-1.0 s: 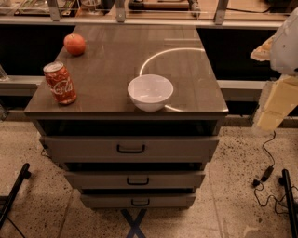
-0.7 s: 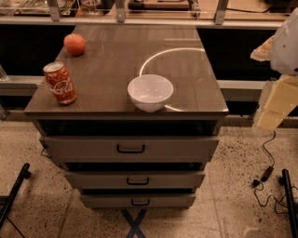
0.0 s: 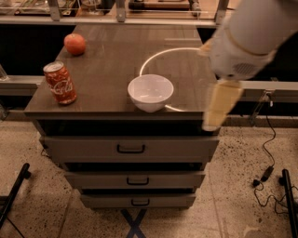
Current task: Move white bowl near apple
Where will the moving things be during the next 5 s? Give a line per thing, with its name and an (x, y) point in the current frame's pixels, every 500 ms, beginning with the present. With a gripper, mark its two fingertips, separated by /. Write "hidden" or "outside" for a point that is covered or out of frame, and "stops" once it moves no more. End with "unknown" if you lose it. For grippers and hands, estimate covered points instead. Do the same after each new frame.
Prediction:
white bowl: (150, 93) (150, 93) (150, 93) (149, 89) (153, 77) (151, 53) (133, 14) (121, 15) (109, 16) (90, 28) (89, 40)
robot gripper with yellow fingers: (210, 128)/(199, 52) (184, 126)/(177, 56) (159, 123)/(155, 59) (158, 110)/(156, 86) (160, 94)/(159, 85) (157, 70)/(157, 63) (141, 32)/(141, 25) (130, 32)/(130, 26) (119, 33)/(119, 26) (101, 43)/(101, 37) (97, 52)/(97, 46)

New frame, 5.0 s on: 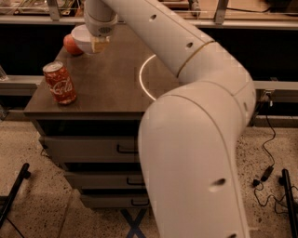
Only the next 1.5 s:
white bowl: (89, 40) (91, 43) (92, 48) (92, 51)
robot gripper with yellow fingers: (97, 52)/(97, 46) (98, 55)/(98, 49) (99, 61)/(98, 45) (100, 66)/(98, 41)

